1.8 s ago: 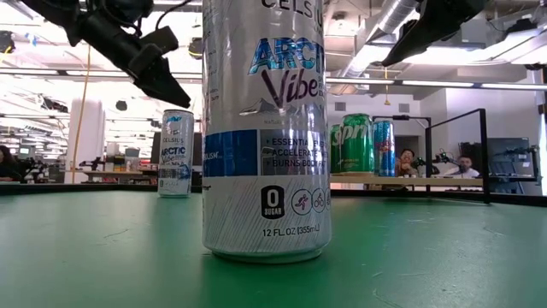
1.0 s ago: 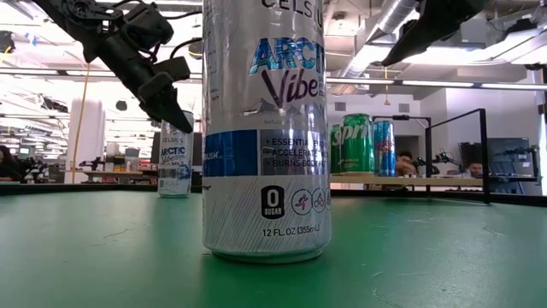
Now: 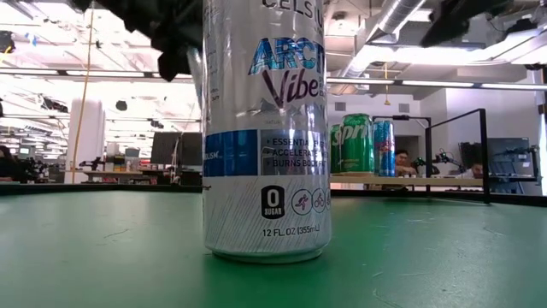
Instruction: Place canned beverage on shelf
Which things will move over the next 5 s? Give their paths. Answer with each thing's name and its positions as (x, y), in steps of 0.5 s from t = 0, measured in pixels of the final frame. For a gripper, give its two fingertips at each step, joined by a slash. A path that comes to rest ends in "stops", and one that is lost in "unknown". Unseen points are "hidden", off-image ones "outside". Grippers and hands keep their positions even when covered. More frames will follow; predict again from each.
silver Celsius can: (214, 90) hidden (379, 99) (373, 138) (368, 143) stops
robot's left gripper: (226, 74)/(232, 57) (320, 50)/(335, 28) (379, 75)/(402, 56) (374, 108)/(396, 97) (367, 114)/(394, 101) (371, 108)/(400, 93) (361, 73)/(382, 62) (314, 88)/(317, 88) (268, 49)/(268, 33) (242, 57)/(239, 36) (242, 59)/(239, 40)
robot's right gripper: (448, 22)/(420, 48) (493, 23)/(464, 55) (501, 17)/(471, 53) (501, 16)/(471, 52) (501, 17)/(471, 53) (501, 17)/(471, 53) (484, 19)/(455, 51) (440, 30)/(425, 55) (405, 13)/(392, 41) (358, 51)/(357, 71) (348, 77)/(351, 89)

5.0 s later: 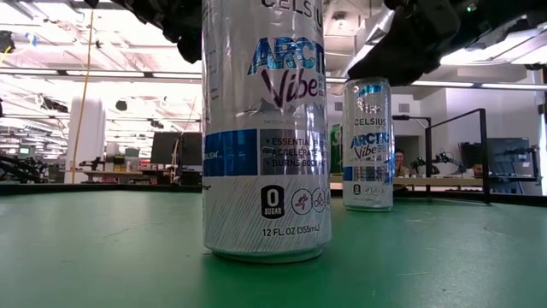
silver Celsius can: (368, 143) (368, 143) (376, 125) (432, 74) (453, 66) (443, 77) (428, 104) (419, 128) (422, 135) (423, 138) (423, 140)
robot's right gripper: (348, 77)/(351, 89) (354, 90)/(359, 103) (364, 66)/(364, 81) (431, 17)/(421, 39) (452, 19)/(447, 31) (437, 35)/(440, 42) (414, 71)/(421, 76) (406, 96)/(413, 102) (408, 104)/(416, 108) (410, 108)/(417, 112) (410, 109)/(418, 112)

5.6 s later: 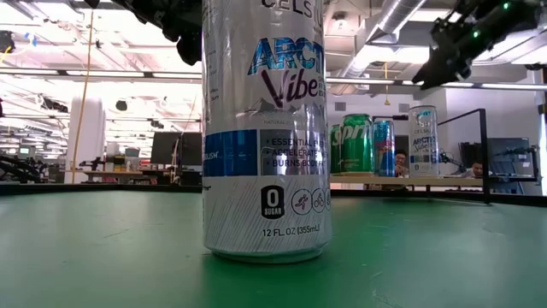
robot's right gripper: (410, 84)/(420, 90) (409, 95)/(425, 98) (410, 105)/(429, 108) (410, 105)/(430, 105) (411, 116)/(430, 115) (413, 115)/(431, 115) (410, 117)/(423, 116) (409, 117)/(420, 118) (407, 123)/(417, 123) (412, 117)/(421, 117) (408, 119)/(417, 118)

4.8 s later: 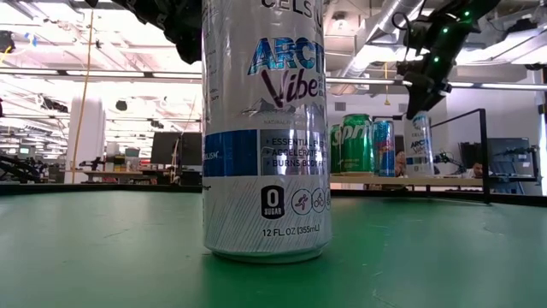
robot's left gripper: (241, 60)/(241, 41) (241, 60)/(241, 42) (241, 60)/(241, 42) (241, 60)/(240, 43) (236, 68)/(243, 46) (180, 19)/outside outside outside outside outside outside
robot's right gripper: (408, 119)/(418, 119) (408, 119)/(417, 119) (407, 119)/(417, 118) (402, 108)/(412, 107) (383, 53)/(387, 61) (404, 10)/(394, 30) (407, 5)/(387, 27) (392, 5)/(370, 28) (384, 6)/(365, 32) (386, 5)/(367, 31) (392, 1)/(370, 28)

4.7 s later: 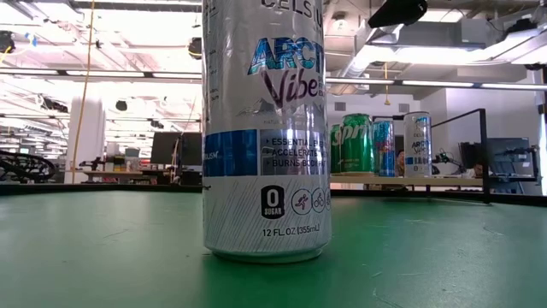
robot's left gripper: outside outside outside (22, 50)/outside (231, 74)/(228, 60) (277, 107)/(270, 97) (273, 123)/(262, 115) (268, 122)/(256, 112) (261, 117)/(247, 104) (230, 87)/(217, 73) (228, 77)/(222, 65)
robot's right gripper: (391, 0)/(369, 27) (393, 3)/(371, 29) (400, 14)/(377, 38) (428, 6)/(405, 30) (437, 36)/(419, 52) (410, 61)/(396, 77) (404, 60)/(389, 77) (404, 60)/(389, 77) (400, 54)/(386, 73) (373, 50)/(359, 71) (297, 56)/(292, 74)

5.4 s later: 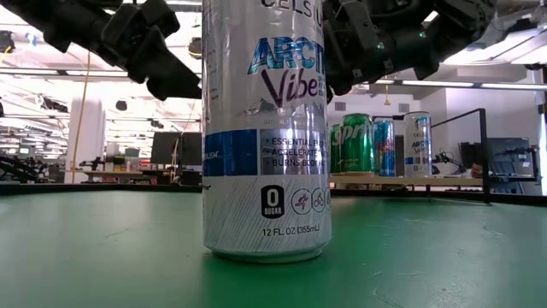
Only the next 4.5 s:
blue Red Bull can: hidden hidden hidden hidden hidden hidden hidden (397, 86) (404, 113) (399, 133)
robot's left gripper: (207, 95)/(200, 83) (206, 95)/(197, 82) (206, 95)/(197, 83) (206, 95)/(197, 83) (204, 97)/(194, 85) (204, 97)/(194, 86) (201, 73)/(188, 59) (199, 50)/(184, 34) (179, 55)/(169, 38) (176, 56)/(164, 37)
robot's right gripper: (271, 76)/(268, 96) (268, 80)/(267, 99) (271, 89)/(269, 106) (272, 97)/(270, 113) (266, 99)/(266, 115) (269, 102)/(268, 118) (316, 49)/(309, 68) (404, 39)/(399, 51) (393, 86)/(397, 92) (390, 105)/(396, 111)

